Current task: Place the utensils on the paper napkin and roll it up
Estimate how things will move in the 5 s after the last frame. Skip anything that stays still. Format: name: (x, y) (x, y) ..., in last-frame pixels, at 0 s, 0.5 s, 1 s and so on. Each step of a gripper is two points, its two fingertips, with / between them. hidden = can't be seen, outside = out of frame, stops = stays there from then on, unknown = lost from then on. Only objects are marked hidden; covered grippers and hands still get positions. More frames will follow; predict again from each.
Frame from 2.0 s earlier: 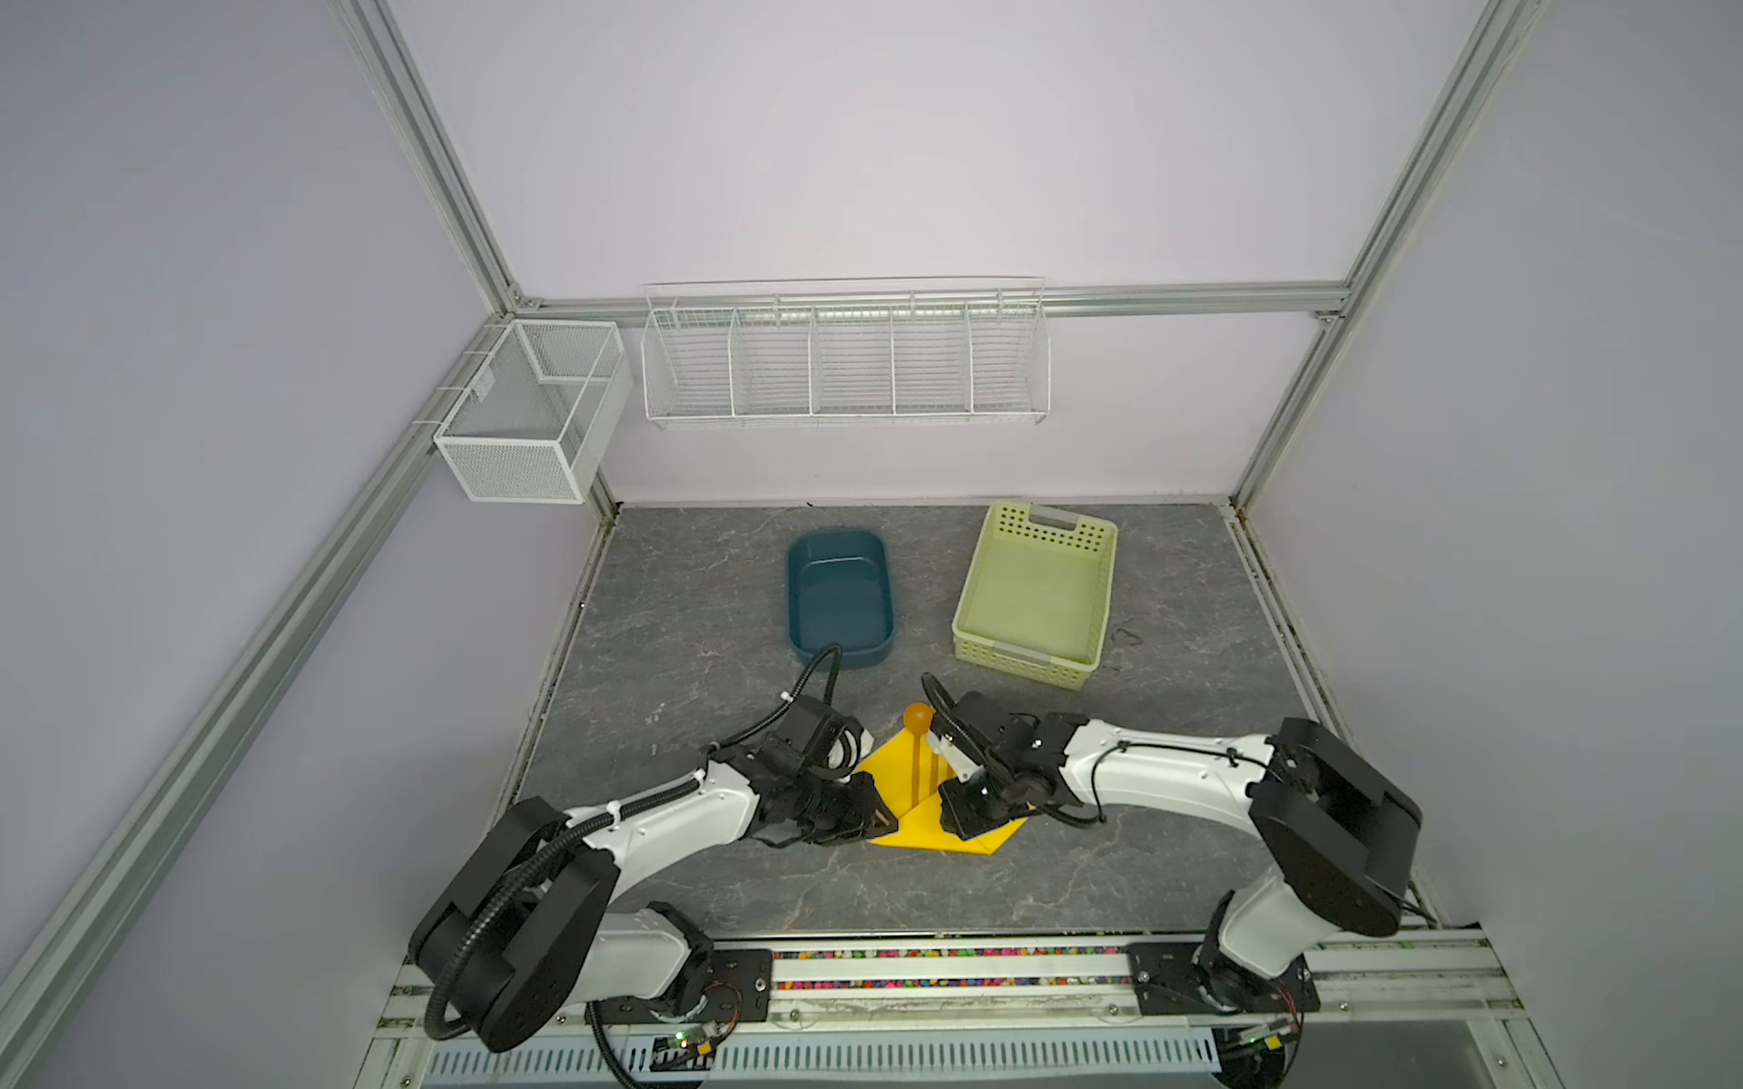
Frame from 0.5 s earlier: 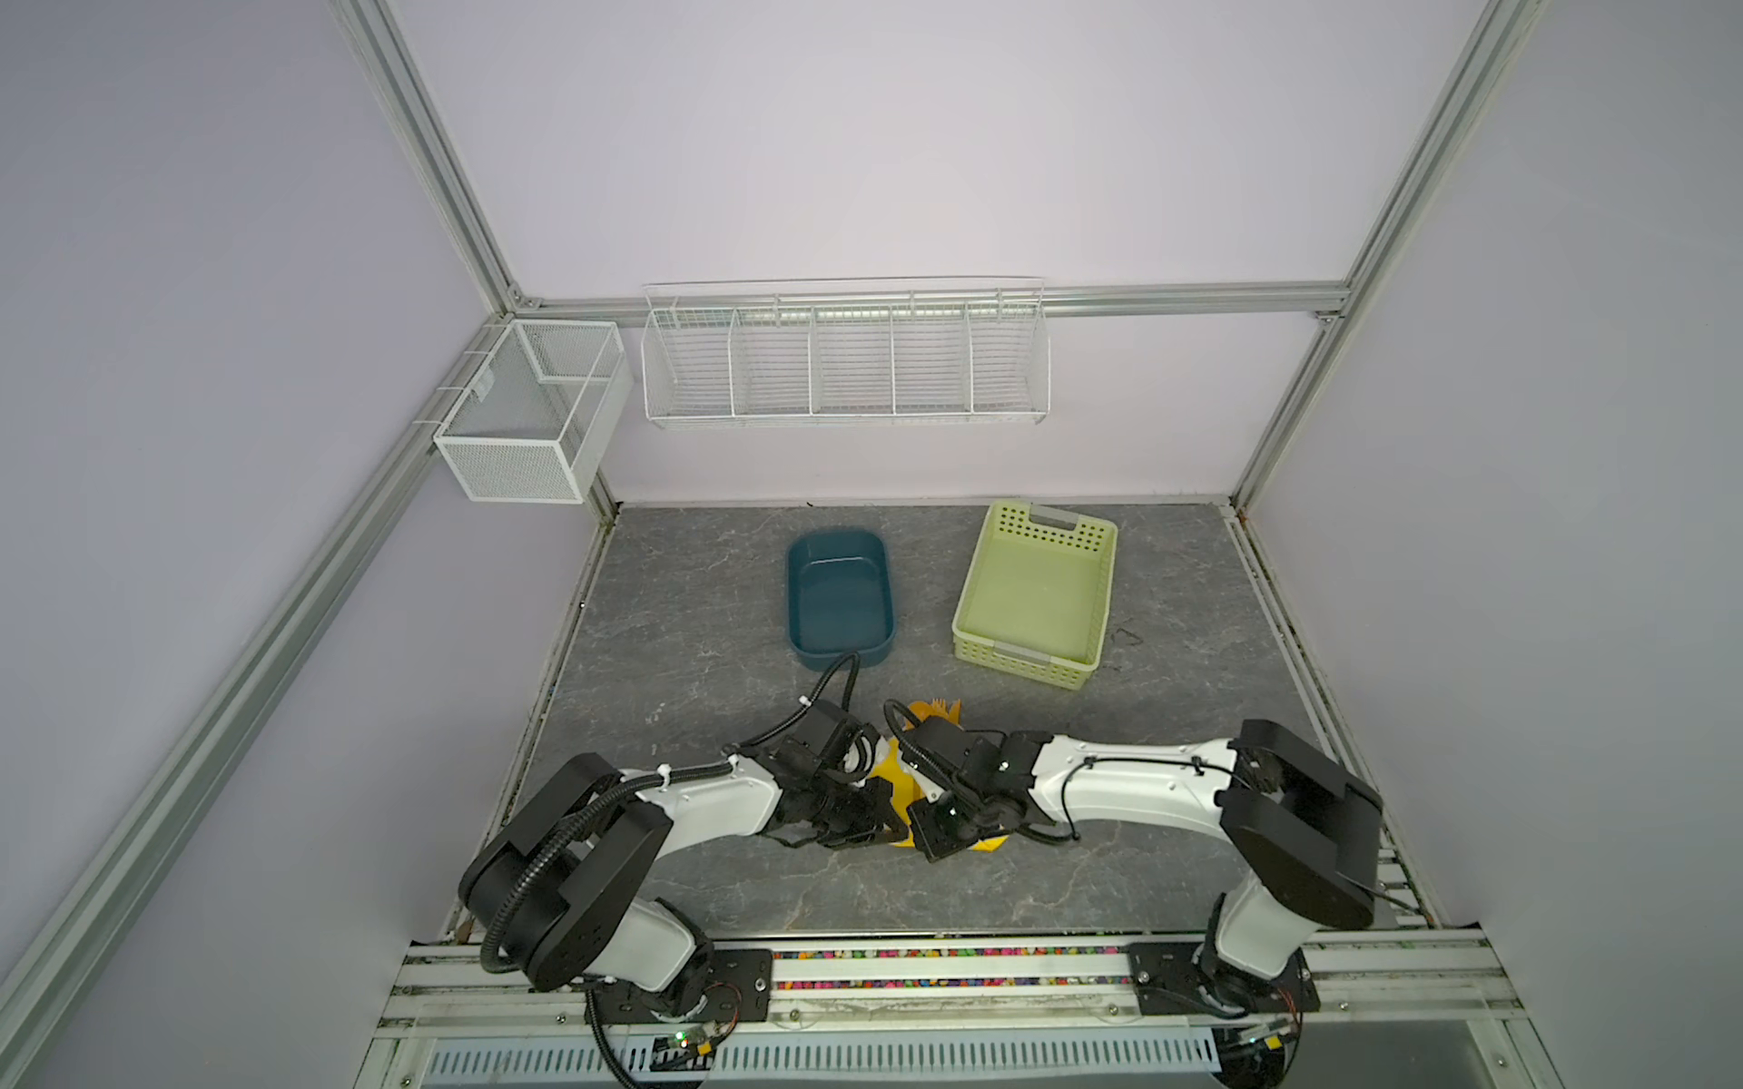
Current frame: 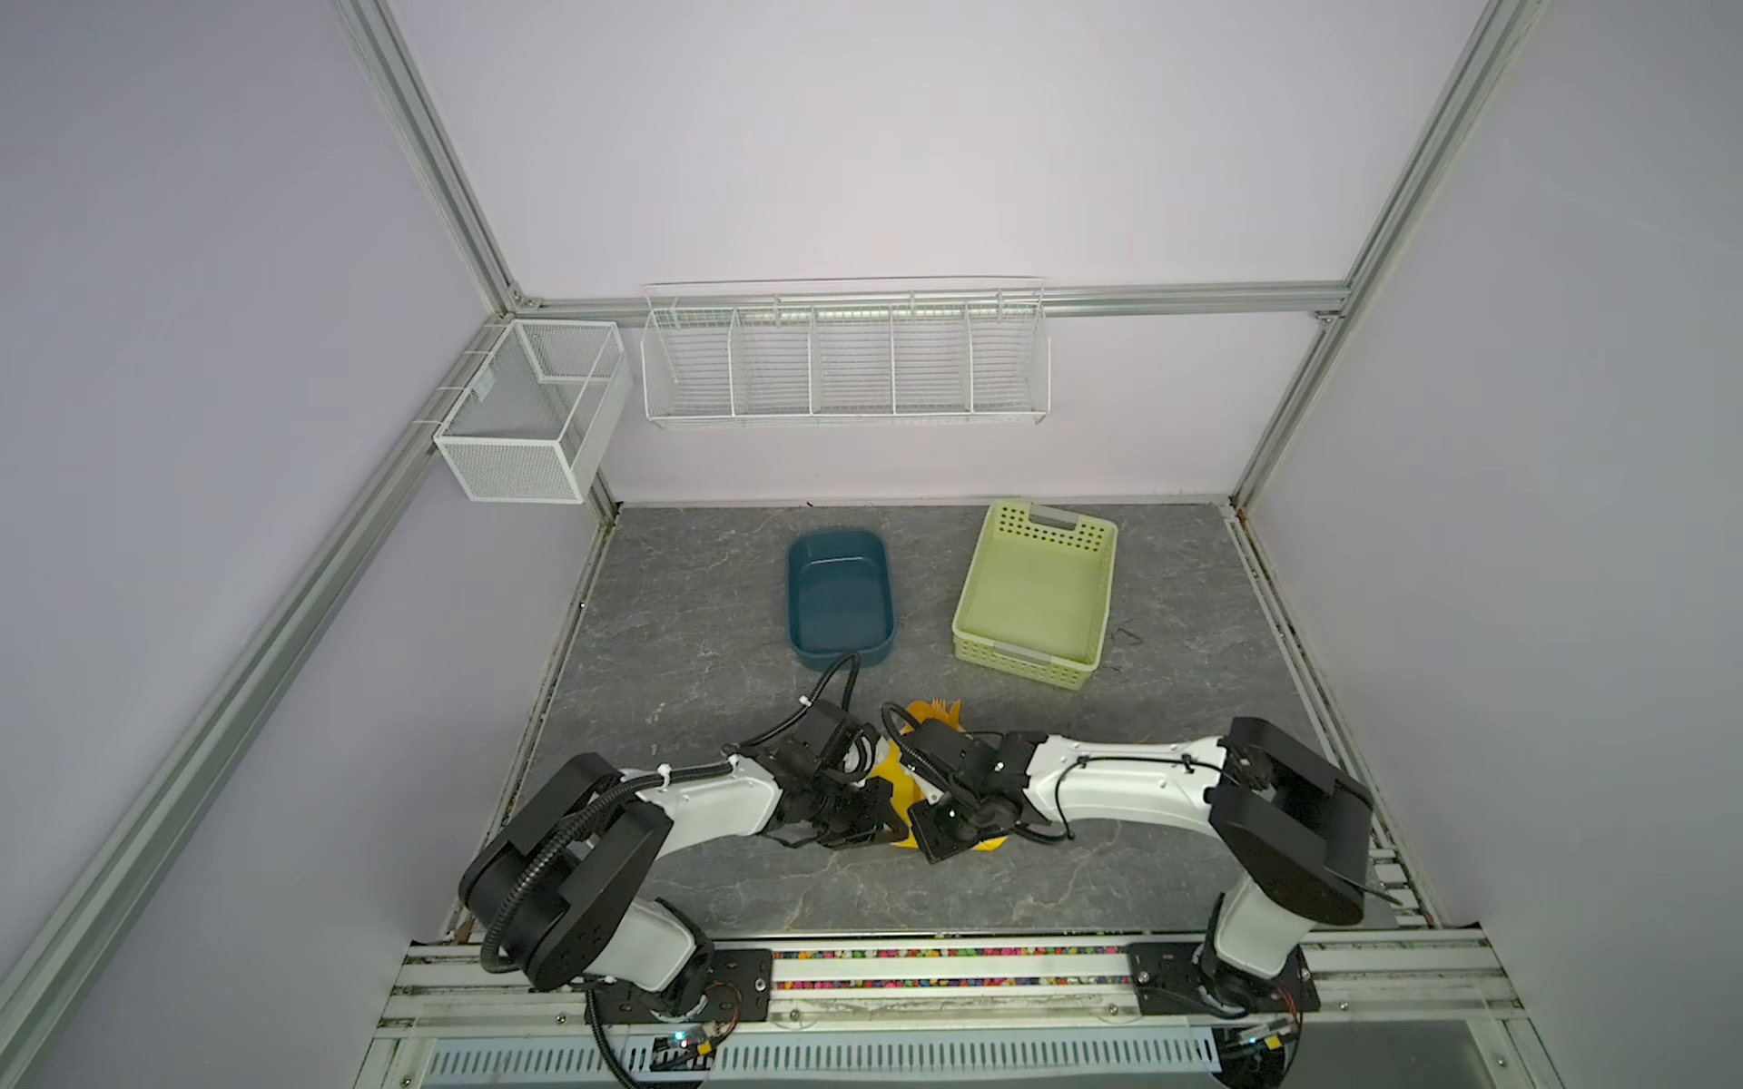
left gripper: (899, 836)/(907, 825) (899, 836)/(907, 825) (899, 836)/(907, 825) (899, 836)/(907, 825) (899, 836)/(907, 825) (888, 841)/(896, 830) (893, 818)/(901, 806) (907, 808)/(915, 795) (940, 822)/(948, 811) stops
right gripper: (926, 860)/(915, 847) (945, 866)/(937, 852) (975, 866)/(967, 852) (999, 863)/(991, 849) (975, 858)/(967, 844) (972, 852)/(967, 841) (971, 851)/(965, 840) (976, 841)/(969, 830) (994, 817)/(983, 806) (1009, 807)/(989, 790) (1024, 798)/(994, 773)

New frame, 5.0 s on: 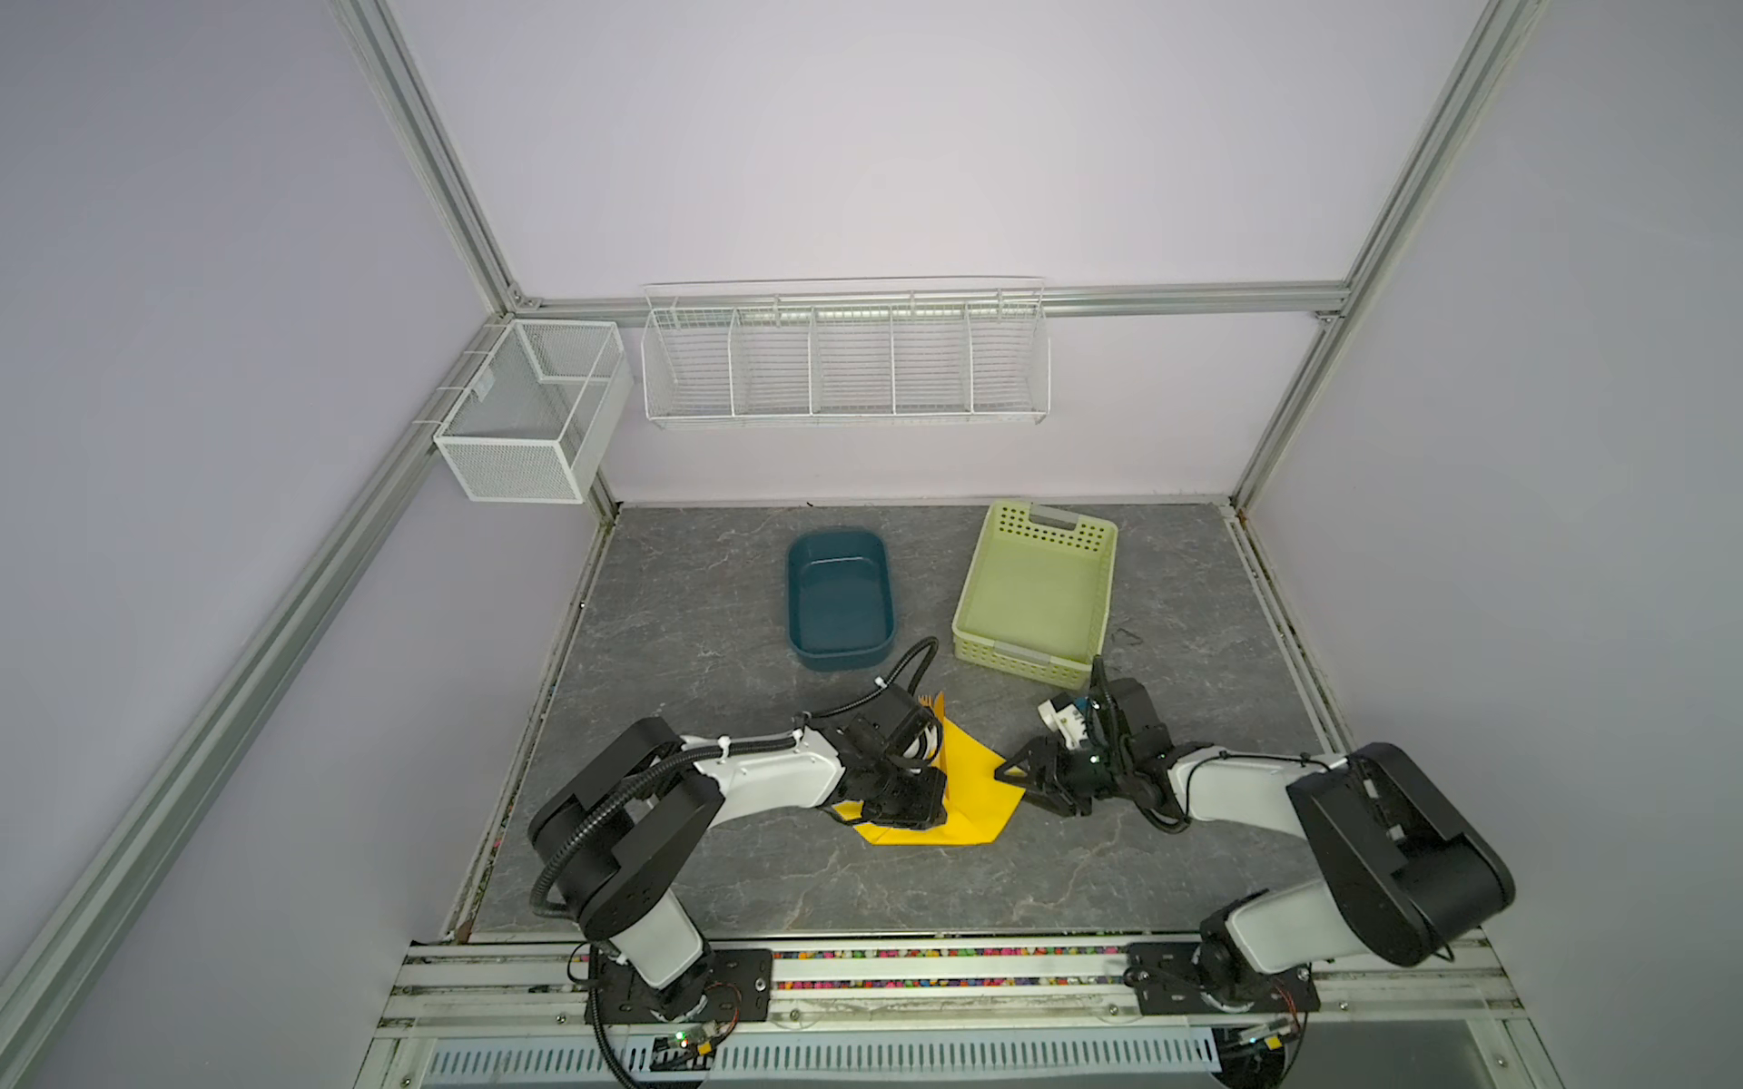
right gripper: (1024, 798)/(994, 773) (1017, 813)/(985, 791) (1021, 809)/(997, 787) (1024, 792)/(1002, 776) (1021, 792)/(1010, 784) (1019, 790)/(1010, 782) (1005, 781)/(997, 773) (994, 779)/(986, 773) (994, 779)/(986, 773) (974, 786)/(965, 779) (961, 785)/(953, 777)

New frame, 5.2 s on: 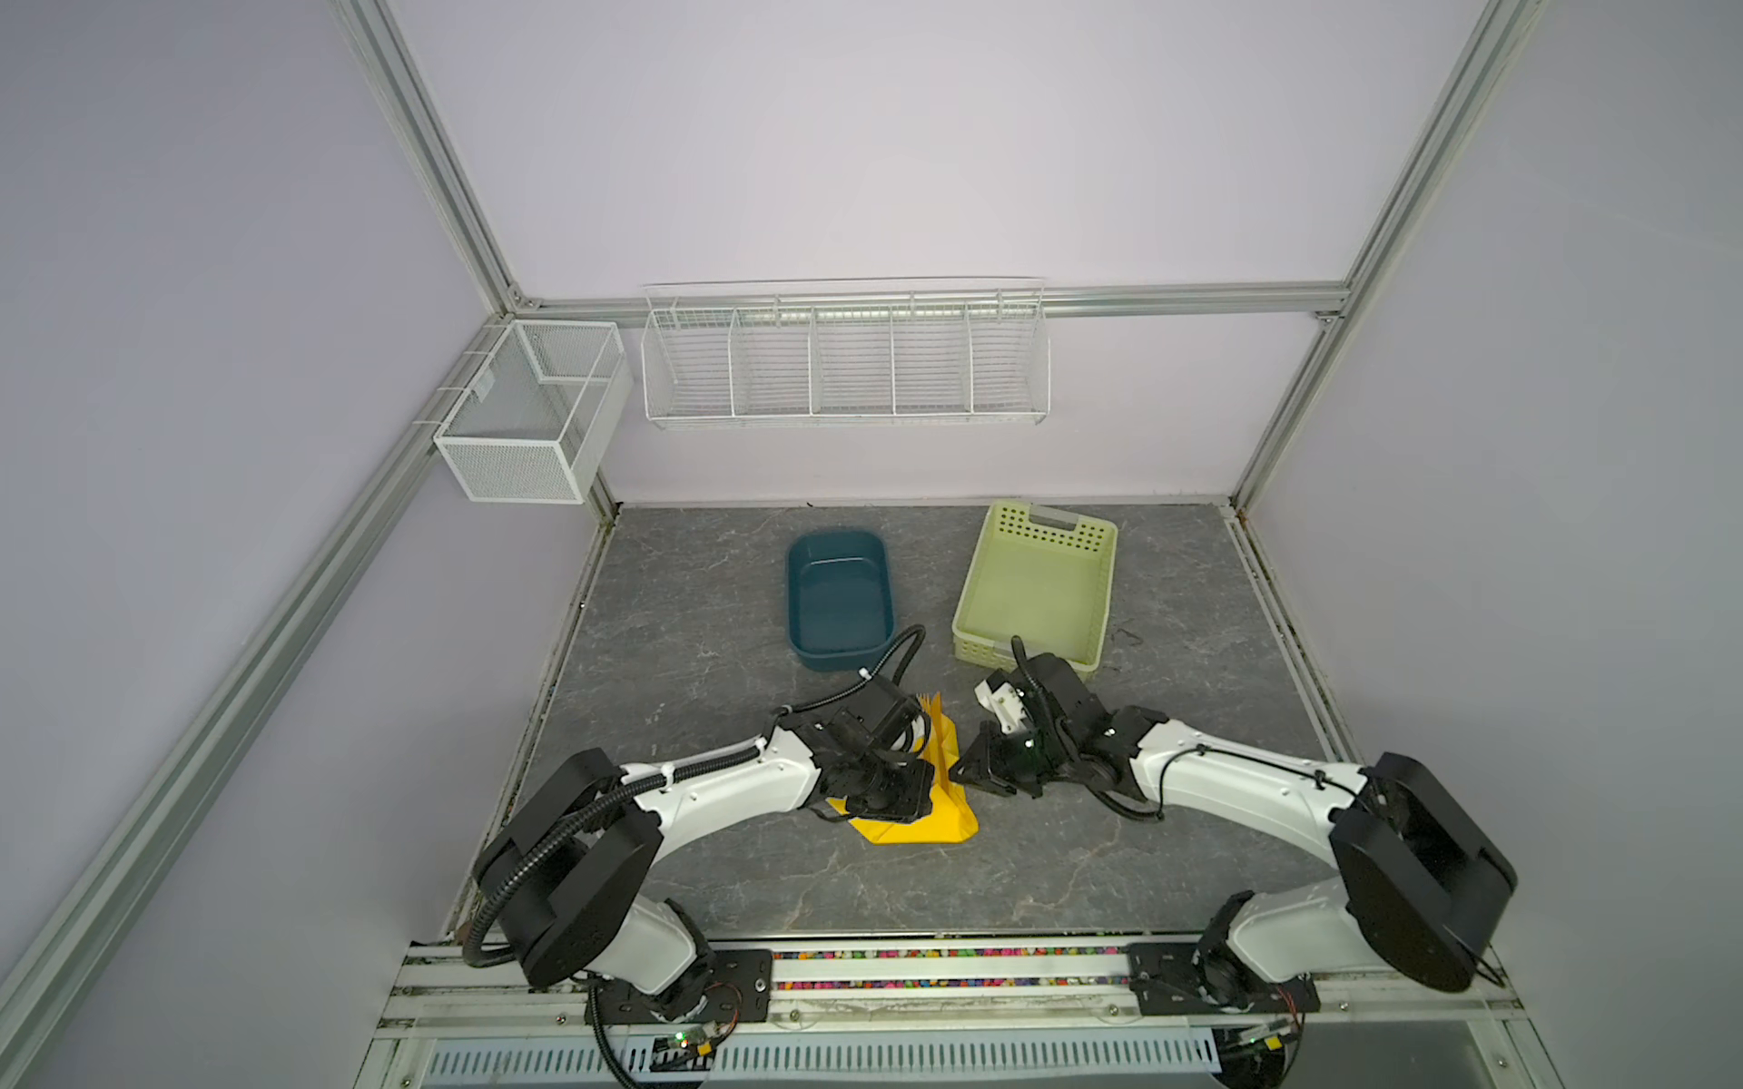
left gripper: (923, 817)/(931, 806) (910, 833)/(918, 822) (910, 833)/(918, 822) (896, 838)/(904, 827) (888, 841)/(896, 830) (888, 841)/(896, 830) (889, 841)/(897, 830) (890, 841)/(898, 830) (887, 839)/(896, 828) (872, 827)/(880, 816) (857, 815)/(865, 804)
right gripper: (959, 781)/(950, 773) (950, 781)/(942, 776) (929, 792)/(920, 784) (924, 792)/(915, 784) (917, 794)/(909, 786) (909, 798)/(901, 790) (909, 800)/(900, 791) (908, 802)/(899, 792) (906, 803)/(897, 792) (901, 803)/(890, 791) (897, 803)/(883, 790)

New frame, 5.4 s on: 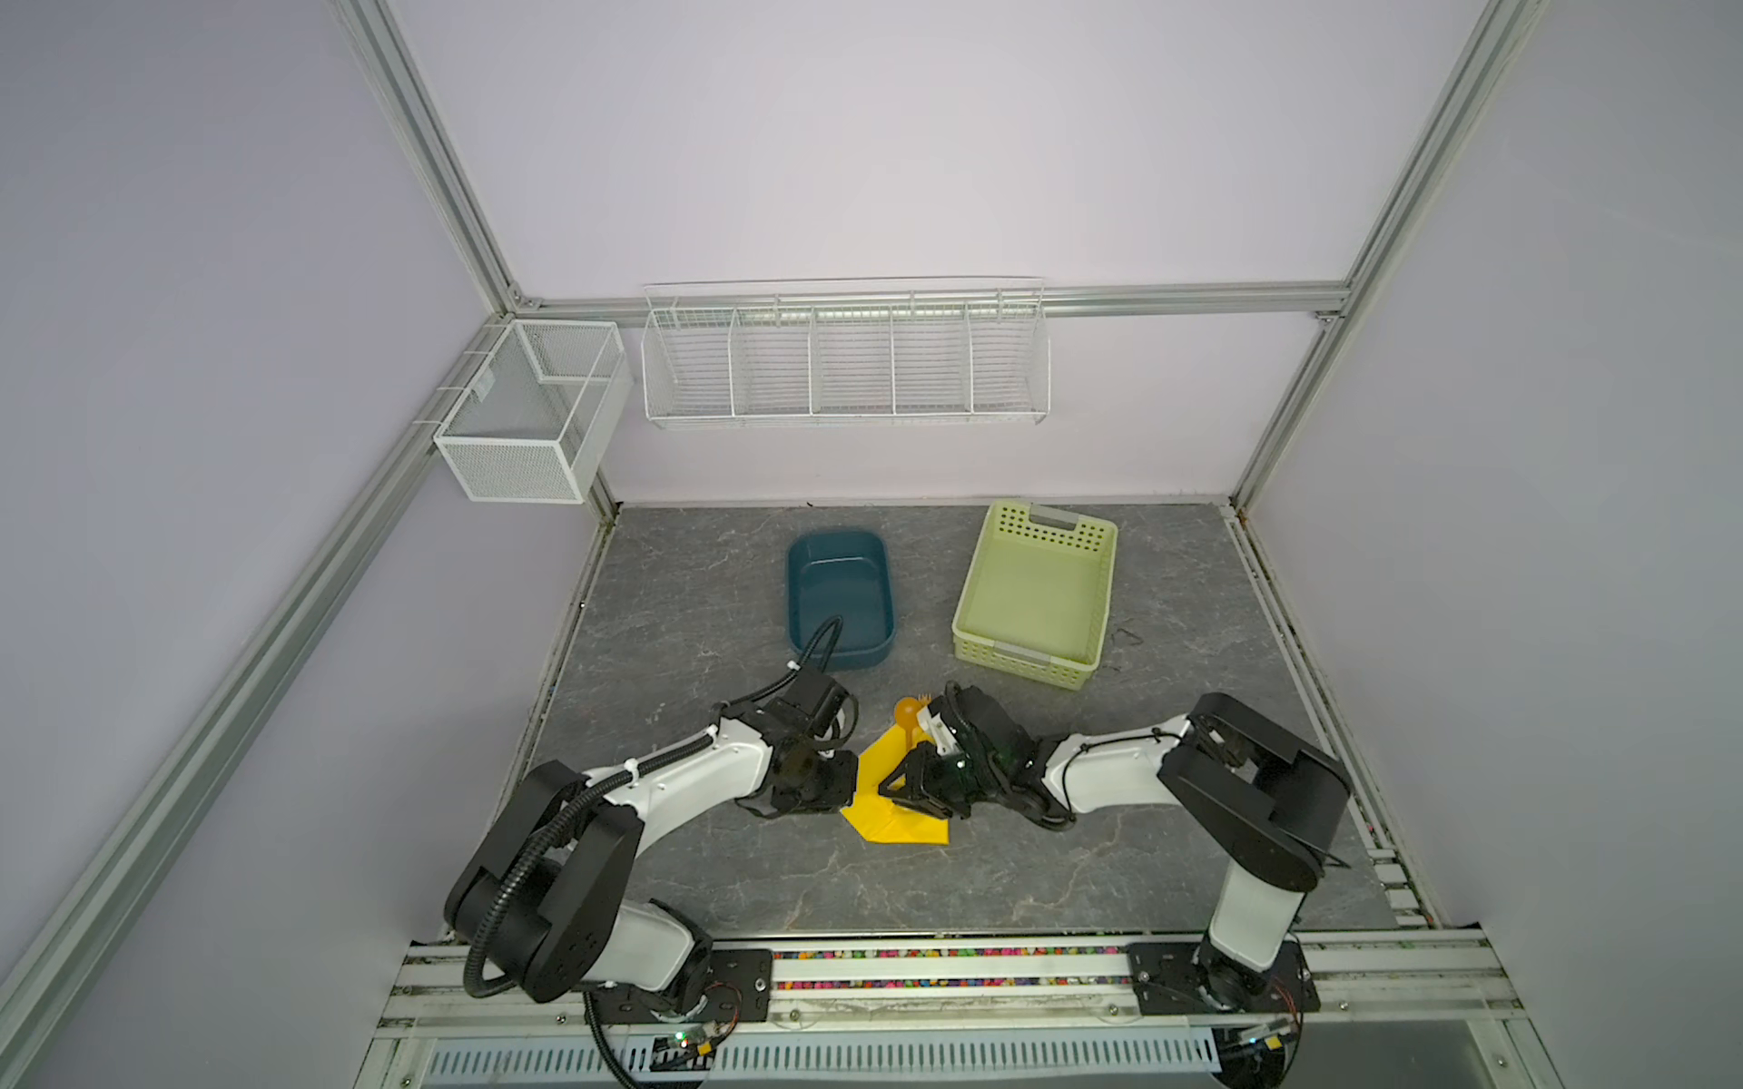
left gripper: (844, 806)/(853, 795) (854, 794)/(865, 783) (865, 793)/(876, 782) (867, 794)/(878, 783) (871, 796)/(881, 785) (874, 800)/(882, 790) (874, 800)/(882, 790) (874, 800)/(882, 790) (885, 801)/(894, 790) (903, 803)/(914, 792) (909, 825)/(918, 814)
right gripper: (893, 803)/(877, 790) (893, 803)/(878, 790) (893, 803)/(879, 790) (893, 803)/(883, 793) (893, 803)/(885, 795) (896, 803)/(889, 794) (910, 817)/(904, 807) (928, 837)/(920, 829) (935, 845)/(927, 837) stops

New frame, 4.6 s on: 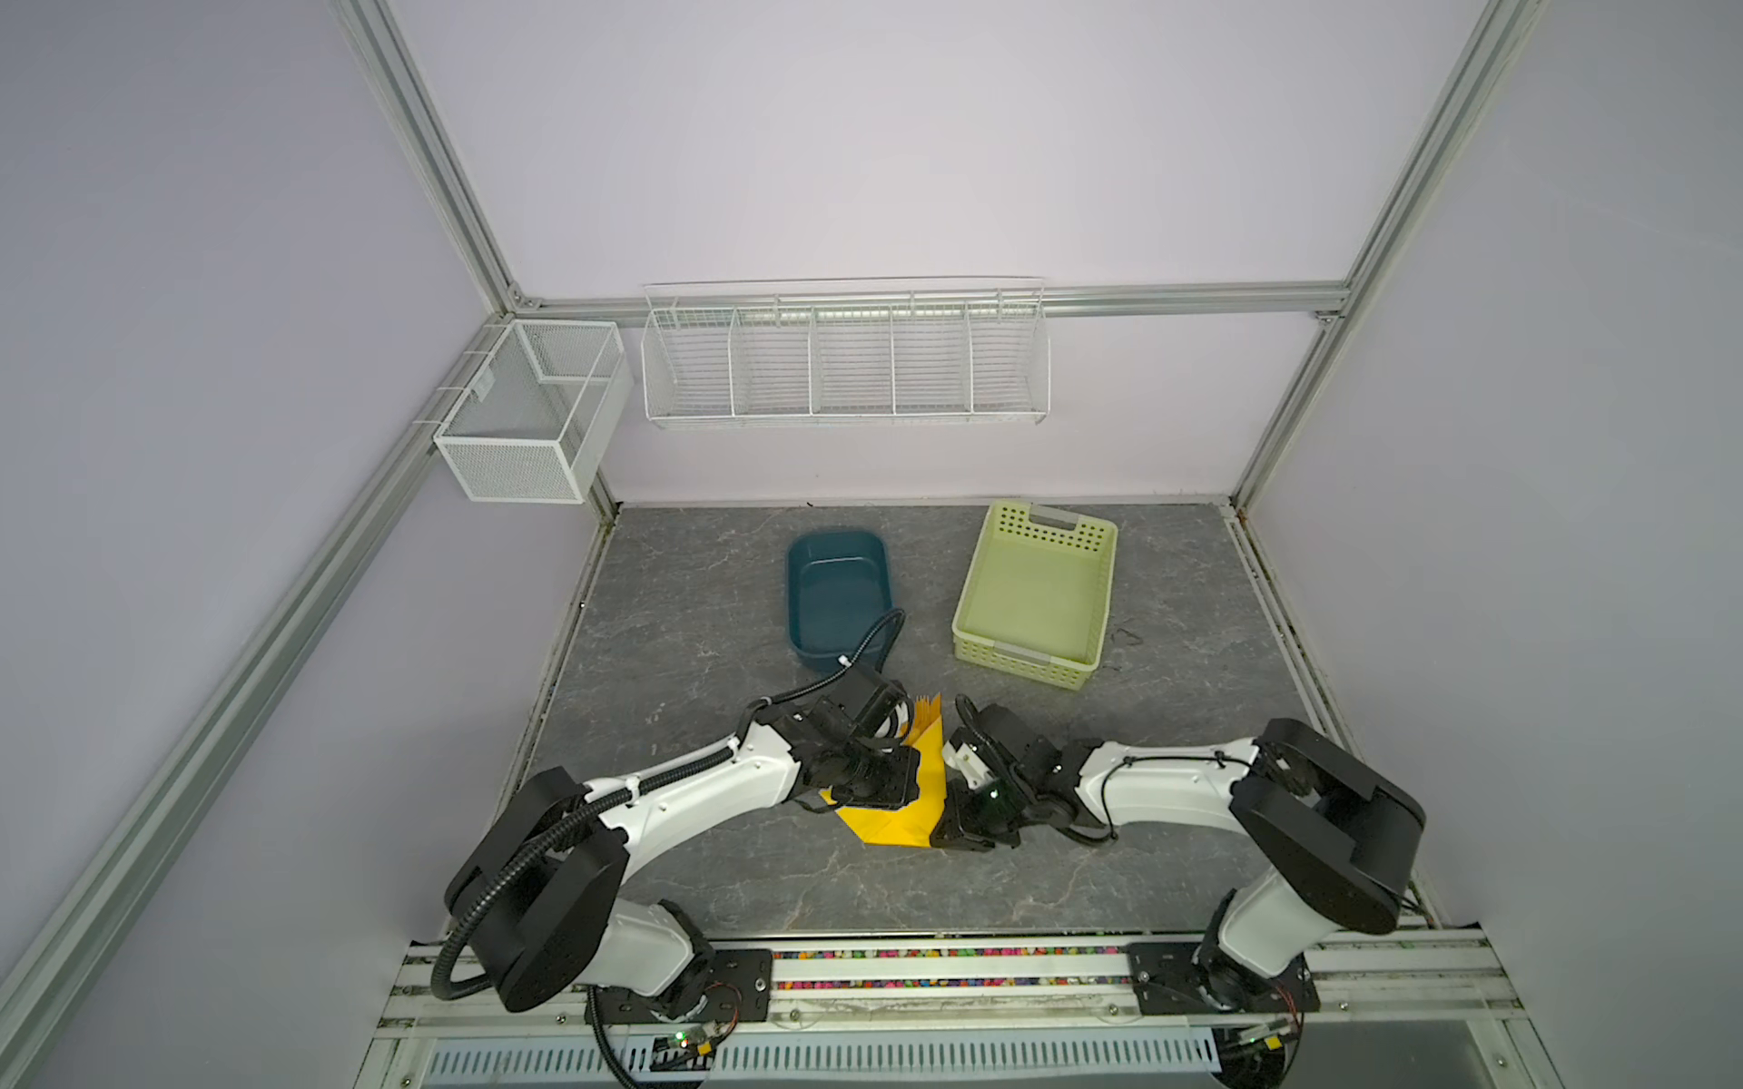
right gripper: (937, 847)/(929, 839) (940, 847)/(931, 839) (945, 847)/(937, 839) (952, 840)/(944, 830) (953, 824)/(944, 814) (950, 808)/(942, 799) (950, 807)/(941, 797) (943, 798)/(935, 790) (949, 798)/(941, 790) (948, 790)/(940, 781) (947, 780)/(939, 772)

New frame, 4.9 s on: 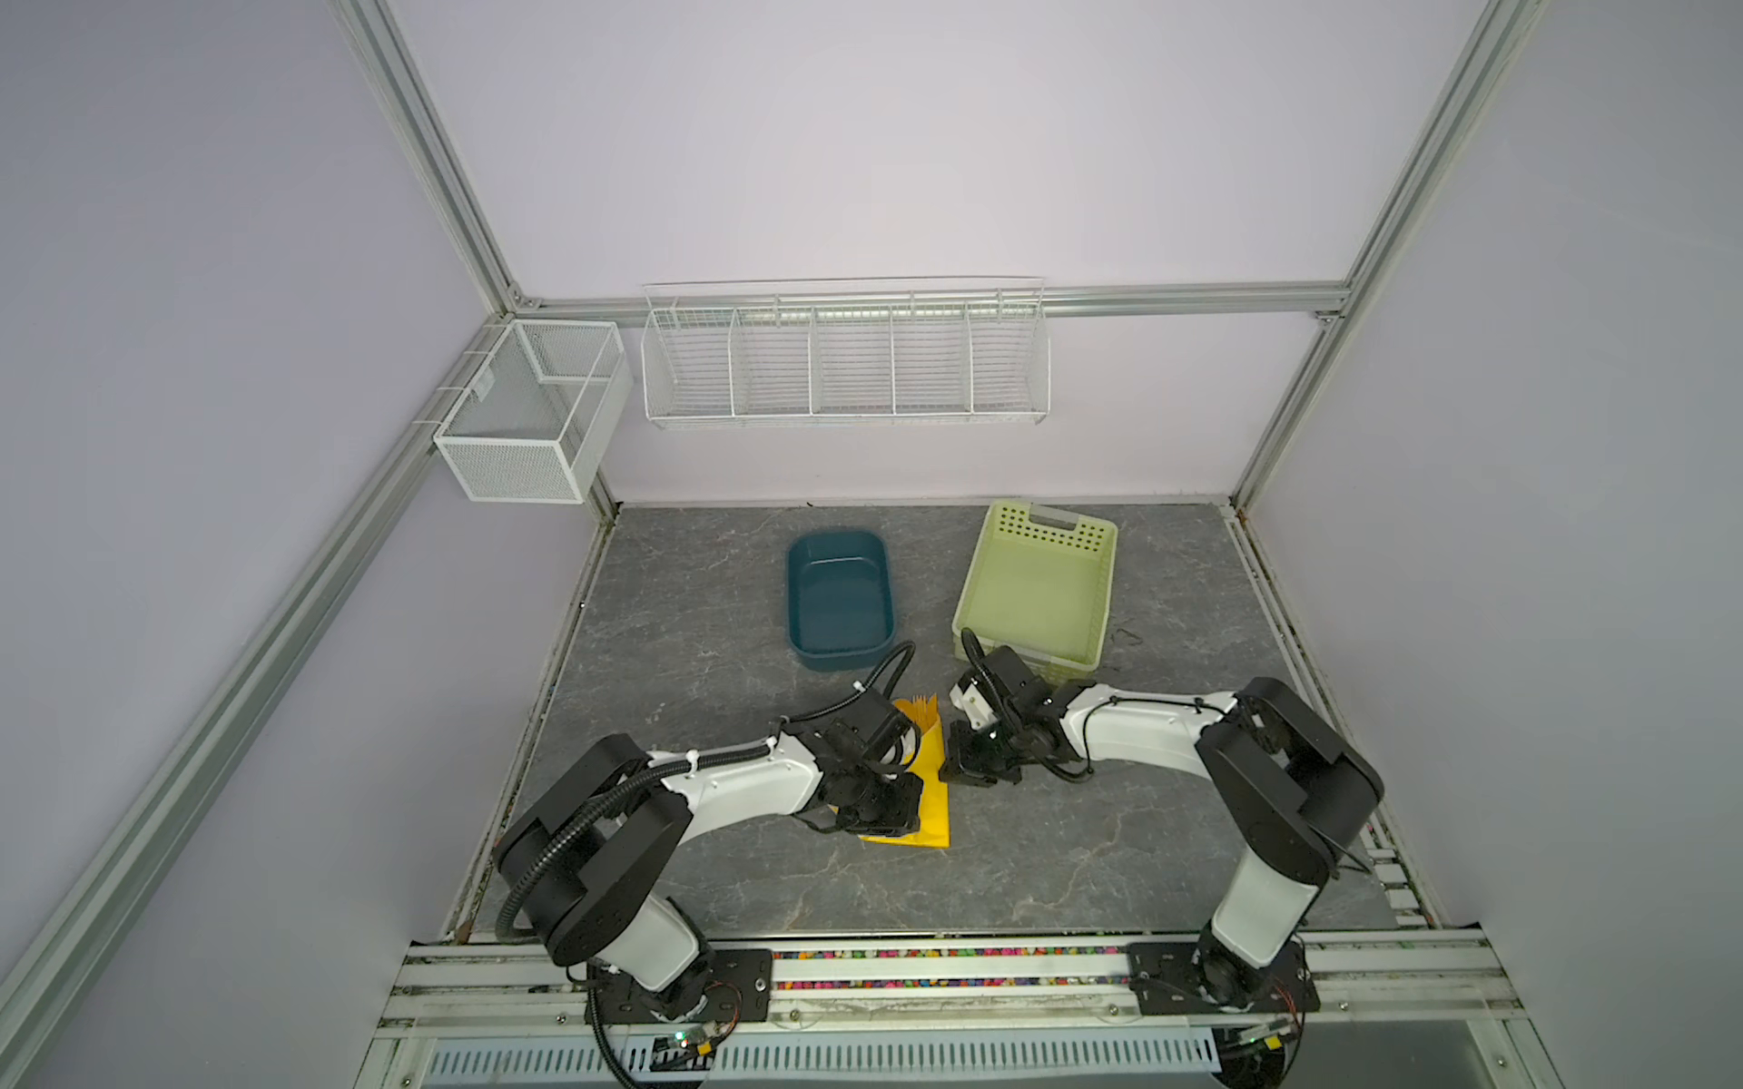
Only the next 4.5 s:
right gripper: (945, 781)/(937, 773) (949, 773)/(940, 765) (947, 762)/(939, 754) (953, 759)/(945, 751) (943, 745)/(935, 737) (948, 739)/(940, 731) (949, 735)/(940, 727) (947, 734)/(938, 726) (955, 728)/(947, 720) (944, 799)/(936, 791)

